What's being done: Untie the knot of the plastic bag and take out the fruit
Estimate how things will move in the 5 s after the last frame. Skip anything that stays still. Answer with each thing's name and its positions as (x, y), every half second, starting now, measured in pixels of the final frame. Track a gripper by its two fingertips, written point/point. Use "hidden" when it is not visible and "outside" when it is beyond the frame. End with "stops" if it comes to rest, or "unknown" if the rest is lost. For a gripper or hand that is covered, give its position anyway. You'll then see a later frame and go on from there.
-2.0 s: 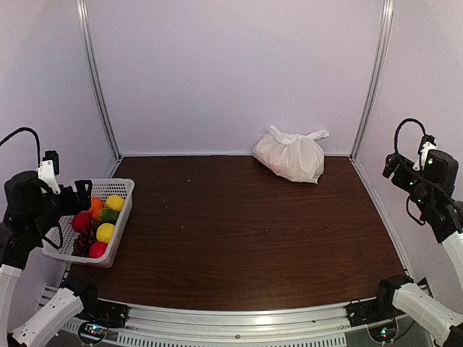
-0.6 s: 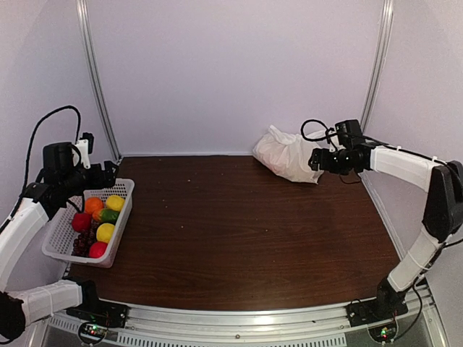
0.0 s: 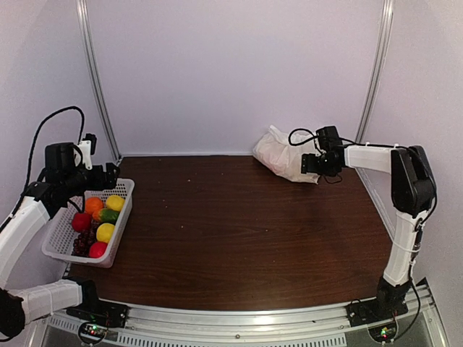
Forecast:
white plastic bag: (291, 155) (291, 155) (291, 157) (288, 167) (277, 191) (263, 219) (256, 237) (257, 239) (257, 239) (256, 238) (253, 231)
robot's left gripper: (94, 171)/(119, 170) (97, 172)/(121, 173) (98, 173)/(123, 174) (99, 173)/(123, 174) (101, 173)/(125, 174) (110, 170)/(133, 169) (117, 174)/(139, 173) (138, 184)/(158, 182) (159, 198)/(180, 194) (162, 199)/(183, 195) (163, 198)/(184, 194)
robot's right gripper: (303, 167)/(323, 170) (302, 169)/(317, 171) (306, 171)/(306, 171) (294, 184)/(294, 184) (277, 216)/(278, 216) (254, 253)/(254, 253) (240, 265)/(260, 251) (279, 198)/(308, 192) (269, 210)/(291, 205) (256, 221)/(279, 214) (262, 218)/(264, 217)

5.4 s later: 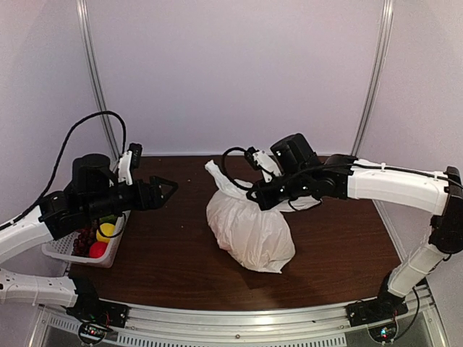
white plastic bag: (250, 224) (226, 244) (226, 267) (226, 267) (226, 267) (230, 257) (236, 250) stops
robot's left gripper: (156, 188)/(177, 186) (140, 175)/(158, 173) (155, 185)/(173, 187) (188, 207)/(205, 218) (192, 205)/(212, 217) (185, 203)/(206, 211) (185, 207)/(205, 212) (202, 221)/(218, 226) (210, 225)/(224, 230) (217, 223)/(228, 227) (220, 225)/(226, 227)
robot's right gripper: (249, 196)/(249, 196) (223, 220)/(223, 219) (225, 232)/(237, 212) (264, 237)/(282, 227) (251, 271)/(270, 262) (266, 240)/(266, 240) (265, 217)/(269, 216) (269, 215)/(283, 212) (270, 215)/(284, 211) (269, 213)/(283, 210) (260, 218)/(275, 213)

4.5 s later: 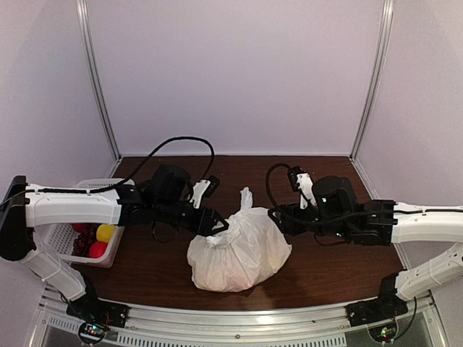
robot's left gripper: (217, 223)/(227, 227) (221, 225)/(226, 227) (223, 224)/(223, 224) (221, 219)/(221, 219) (222, 220)/(222, 220) (222, 220)/(222, 220) (220, 217)/(220, 217) (213, 209)/(213, 209) (209, 212)/(209, 212) (212, 217)/(212, 217) (213, 218)/(213, 218)
robot's right gripper: (269, 213)/(283, 209) (259, 219)/(274, 214) (244, 228)/(260, 222) (246, 209)/(266, 201) (237, 218)/(248, 206) (242, 220)/(245, 215) (250, 213)/(250, 213) (260, 205)/(260, 205) (260, 210)/(264, 208) (241, 195)/(256, 184) (237, 209)/(247, 200)

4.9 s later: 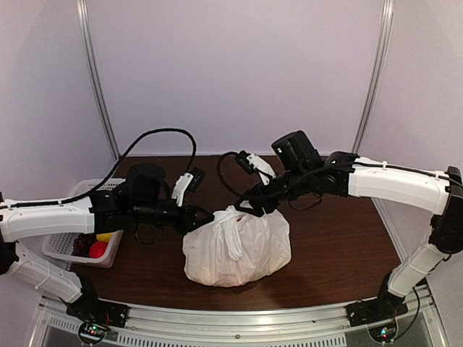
white plastic bag: (237, 246) (237, 246) (237, 233) (238, 226) (236, 240) stops
robot's left gripper: (213, 218)/(213, 218) (213, 218)/(213, 218) (211, 211)/(211, 211) (221, 194)/(221, 194) (205, 210)/(216, 218) (215, 206)/(226, 217) (227, 215)/(235, 224) (229, 219)/(230, 220) (228, 217)/(228, 217) (221, 216)/(221, 216) (210, 216)/(210, 216)
robot's right gripper: (237, 207)/(248, 197) (240, 209)/(244, 206) (249, 194)/(249, 194) (248, 182)/(248, 182) (242, 208)/(243, 208) (243, 208)/(243, 208) (243, 208)/(243, 208) (243, 208)/(243, 208) (247, 207)/(247, 207) (259, 204)/(259, 204) (268, 207)/(268, 207)

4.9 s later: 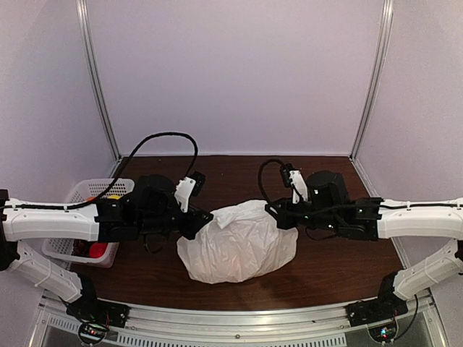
robot's left gripper: (211, 216)/(211, 216) (213, 218)/(213, 218) (214, 218)/(214, 218) (214, 218)/(214, 218) (213, 217)/(213, 217) (208, 201)/(226, 215) (225, 198)/(240, 210) (231, 204)/(235, 208) (233, 205)/(233, 205) (225, 199)/(225, 199) (209, 193)/(209, 193)
robot's right gripper: (268, 207)/(268, 207) (264, 201)/(279, 197) (251, 202)/(265, 195) (247, 205)/(258, 199) (251, 199)/(253, 198) (253, 197)/(253, 197) (254, 197)/(254, 197) (254, 198)/(254, 198) (256, 198)/(256, 198) (263, 195)/(263, 195) (278, 192)/(278, 192)

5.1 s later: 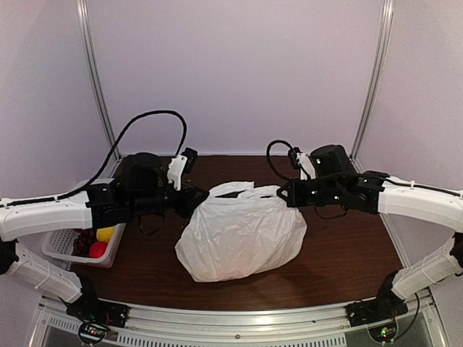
white plastic bag: (240, 233) (240, 233) (240, 233) (240, 233) (240, 233) (236, 208) (235, 190) (235, 209) (232, 218) stops
robot's left gripper: (207, 194)/(207, 194) (203, 194)/(203, 194) (207, 195)/(207, 195) (207, 195)/(207, 195) (206, 194)/(206, 194) (202, 185)/(202, 185) (194, 124)/(194, 124) (193, 174)/(194, 174) (171, 165)/(186, 168) (198, 173)/(225, 189) (198, 158)/(220, 169)
robot's right gripper: (279, 193)/(279, 193) (281, 191)/(285, 191) (285, 166)/(298, 164) (267, 181)/(283, 173) (263, 189)/(269, 185) (270, 175)/(270, 175) (271, 126)/(271, 126) (268, 191)/(268, 191) (255, 216)/(255, 216) (251, 221)/(251, 221) (253, 223)/(253, 223)

